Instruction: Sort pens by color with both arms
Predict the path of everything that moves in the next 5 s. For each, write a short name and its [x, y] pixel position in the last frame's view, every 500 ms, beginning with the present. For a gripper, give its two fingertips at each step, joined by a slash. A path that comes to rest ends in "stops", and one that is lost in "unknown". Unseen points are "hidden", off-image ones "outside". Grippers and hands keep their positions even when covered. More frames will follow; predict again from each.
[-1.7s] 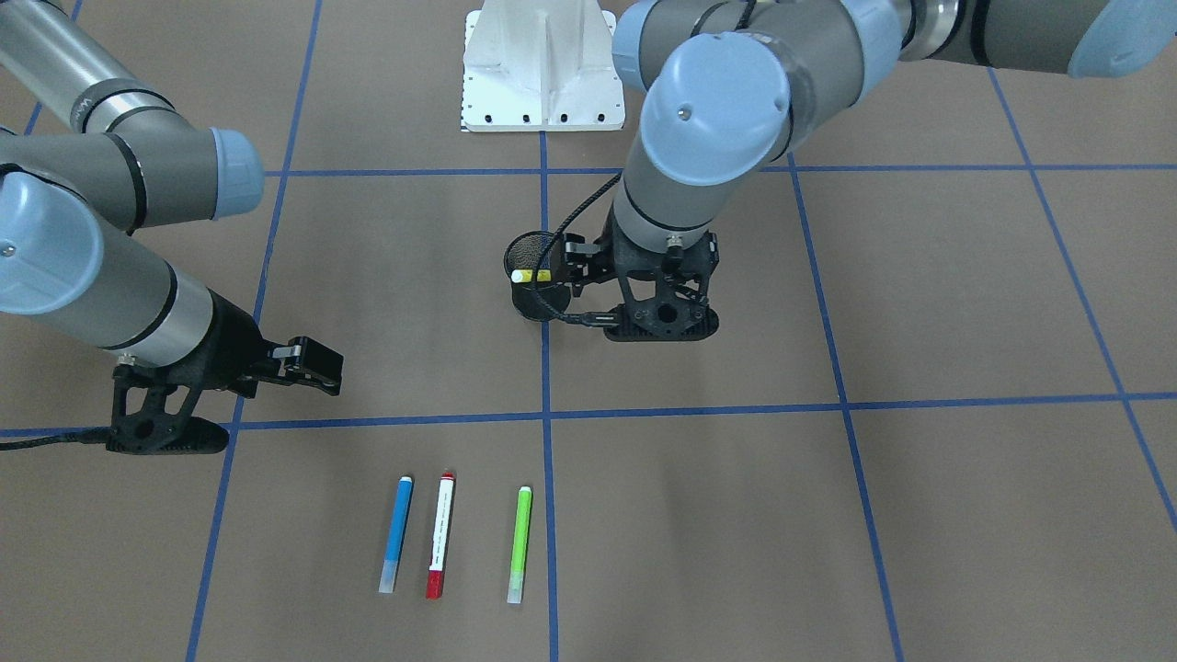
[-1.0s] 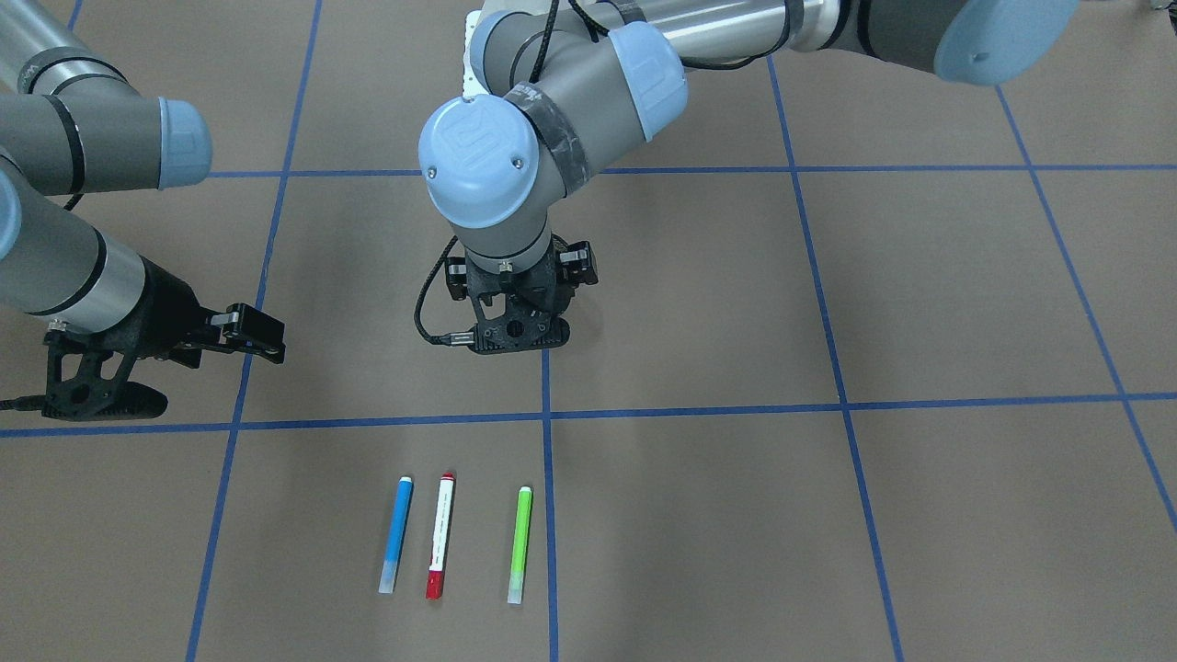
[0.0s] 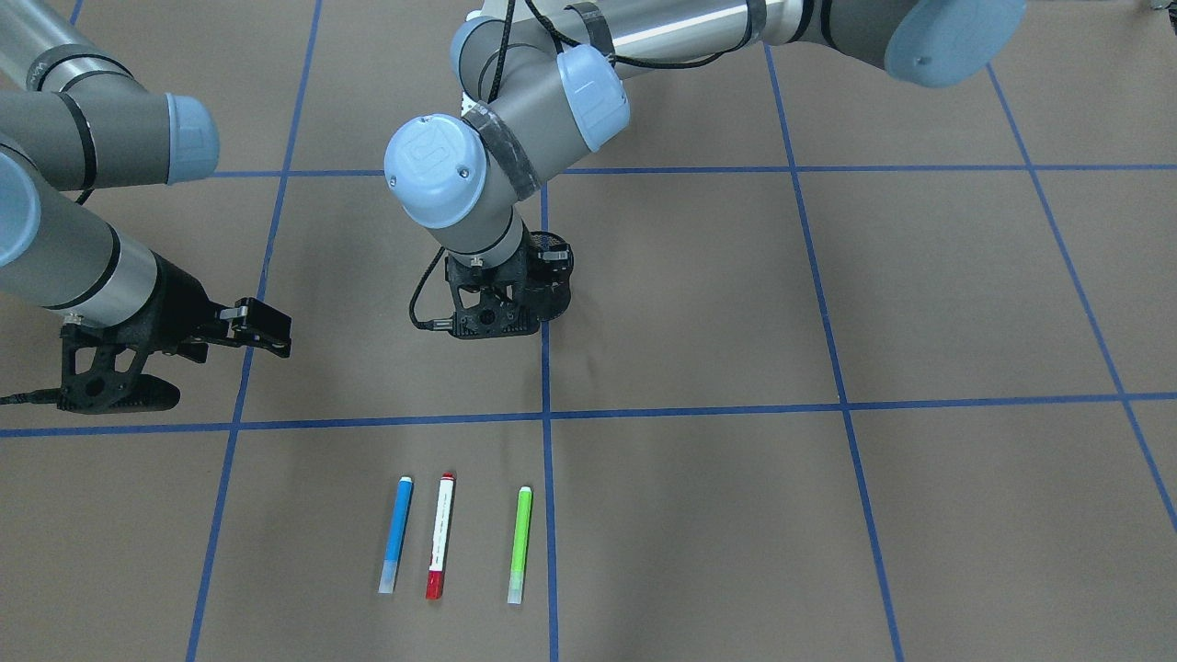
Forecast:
yellow highlighter pen: hidden hidden [535, 278] [535, 278] [530, 268] [523, 252] [525, 286] [532, 346] [540, 406] [550, 473] [562, 546]
robot's left gripper: [549, 287]/[506, 291] [541, 281]/[503, 284] [532, 279]/[508, 281] [529, 279]/[512, 280] [526, 277]/[513, 278] [520, 254]/[506, 255] [515, 229]/[498, 229] [532, 271]/[514, 268] [563, 356]/[545, 352] [584, 489]/[566, 485] [587, 521]/[572, 517]

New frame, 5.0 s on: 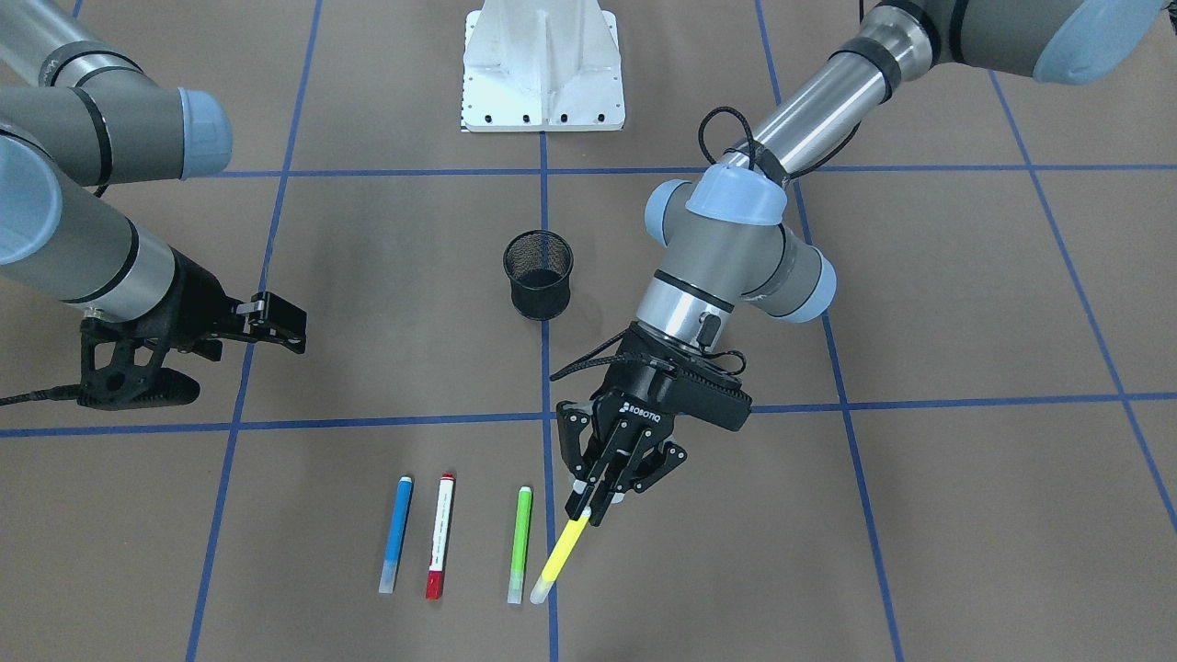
yellow highlighter pen: [563, 553] [597, 537] [594, 532] [584, 526] [569, 518] stops
robot's left gripper: [590, 521]/[575, 517] [622, 509]/[609, 505] [612, 507]/[597, 504] [615, 510]/[581, 502] [622, 500]/[561, 485] [659, 452]/[589, 438] [848, 368]/[767, 350] outside/[1100, 337] outside outside outside
robot's right gripper: [302, 347]/[225, 354] [304, 349]/[227, 357] [303, 351]/[226, 358] [302, 352]/[225, 359] [303, 352]/[226, 359] [280, 359]/[200, 366] [168, 367]/[80, 381] outside outside outside outside

